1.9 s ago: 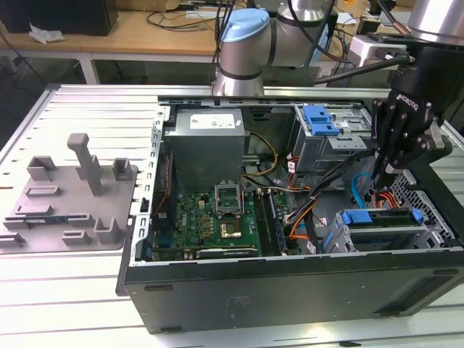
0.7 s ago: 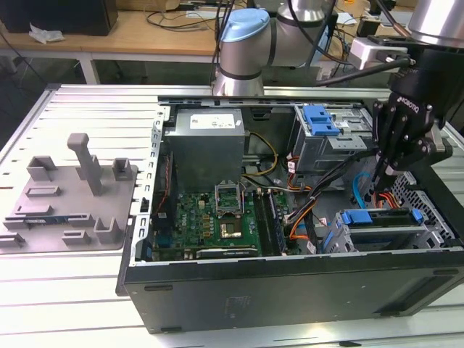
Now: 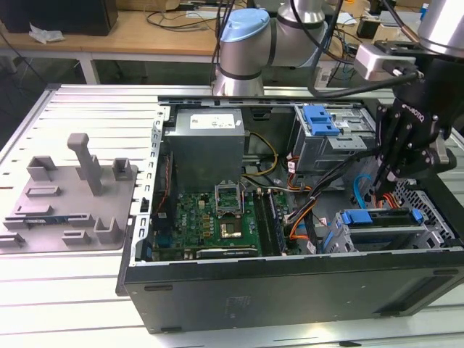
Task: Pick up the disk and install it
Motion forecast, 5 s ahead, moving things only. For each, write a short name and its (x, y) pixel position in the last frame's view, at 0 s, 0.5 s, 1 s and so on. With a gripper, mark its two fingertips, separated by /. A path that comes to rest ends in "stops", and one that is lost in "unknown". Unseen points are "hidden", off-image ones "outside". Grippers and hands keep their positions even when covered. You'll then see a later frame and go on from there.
gripper: (383, 184)/(385, 187) (384, 187)/(386, 190) (385, 187)/(387, 191) (387, 189)/(389, 193) (388, 191)/(390, 195) (389, 194)/(391, 198) (389, 194)/(391, 198) (390, 196)/(392, 200) stops

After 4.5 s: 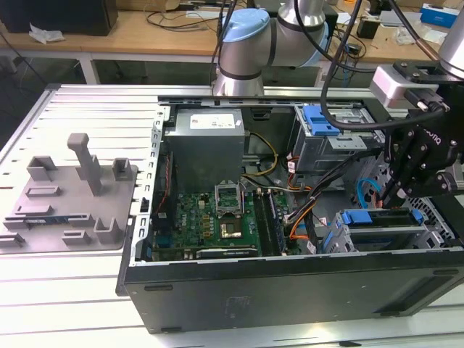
gripper: (392, 197)/(394, 201) (392, 198)/(394, 202) (392, 199)/(395, 203) (392, 200)/(394, 204) (392, 201)/(394, 205) (391, 202)/(394, 206) (390, 204)/(393, 207) (390, 205)/(392, 208) (389, 206)/(392, 209) (389, 207)/(391, 210) (388, 202)/(394, 212)

